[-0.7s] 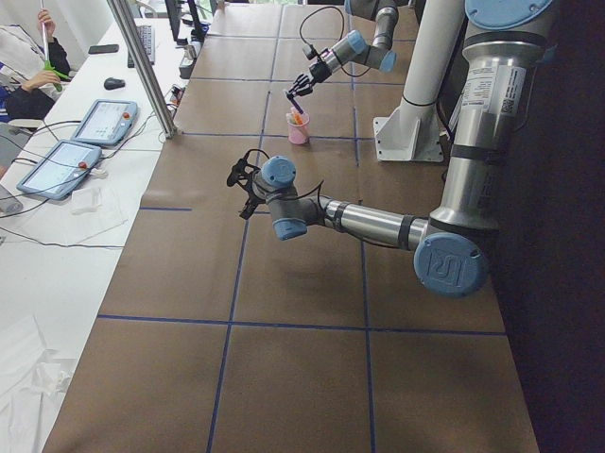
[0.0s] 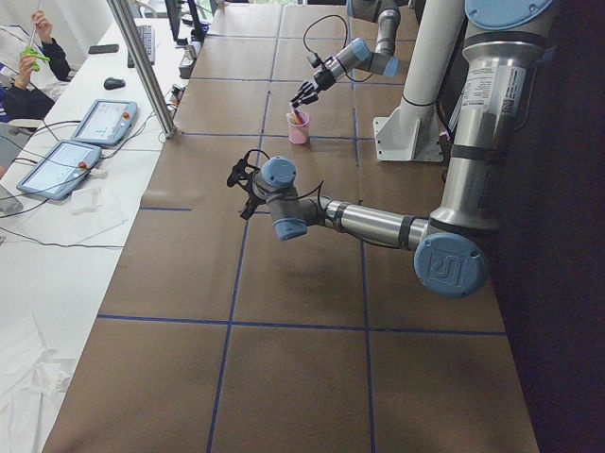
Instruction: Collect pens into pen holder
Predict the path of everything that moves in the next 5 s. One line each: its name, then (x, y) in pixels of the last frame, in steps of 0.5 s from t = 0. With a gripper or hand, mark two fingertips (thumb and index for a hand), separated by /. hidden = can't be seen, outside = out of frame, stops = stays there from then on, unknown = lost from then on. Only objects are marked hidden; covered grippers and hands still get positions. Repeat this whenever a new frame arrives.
green-handled reacher tool: (37, 26) (24, 29) (21, 32) (26, 33) (27, 35) (23, 37) (21, 39) (22, 43) (26, 48) (30, 52) (31, 50)
hand on the left: (31, 58)/(36, 59) (23, 58)/(16, 52) (20, 56)/(14, 49) (20, 54)/(24, 50) (16, 53)/(25, 50) (8, 53)/(12, 49) (6, 55)/(8, 52) (14, 57)/(24, 62) (19, 61)/(31, 68) (24, 64)/(38, 74) (21, 63)/(33, 70)
hand on the right: (36, 21)/(41, 12) (37, 25)/(39, 17) (35, 28)/(36, 21) (32, 31)/(31, 24) (32, 30)/(31, 23) (37, 26)/(36, 17) (39, 24)/(41, 12) (34, 23)/(43, 8) (32, 23)/(37, 8) (30, 22)/(30, 8) (32, 23)/(31, 11)
robot's left gripper: (246, 213)/(258, 191) (245, 212)/(258, 191) (242, 216)/(254, 194) (230, 235)/(245, 212) (223, 266)/(237, 240) (229, 314)/(237, 281) (236, 333)/(240, 299) (248, 343)/(253, 308) (251, 351)/(256, 315) (249, 347)/(255, 312) (255, 338)/(261, 303)
robot's right gripper: (292, 106)/(291, 103) (300, 102)/(295, 93) (302, 86)/(294, 79) (291, 68)/(285, 59) (289, 38)/(283, 27) (294, 21)/(290, 12) (295, 19)/(294, 10) (299, 9)/(301, 3) outside stops

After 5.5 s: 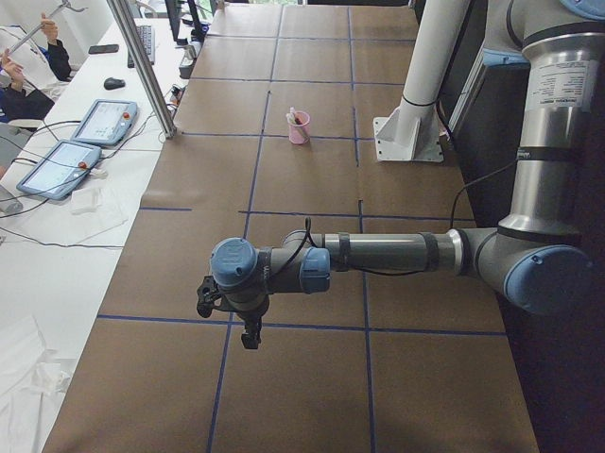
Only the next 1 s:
hand on the left: (6, 55)/(8, 50) (12, 58)/(18, 55) (16, 61)/(26, 59)
hand on the right: (42, 26)/(43, 16) (34, 27)/(32, 16) (28, 28)/(24, 16)

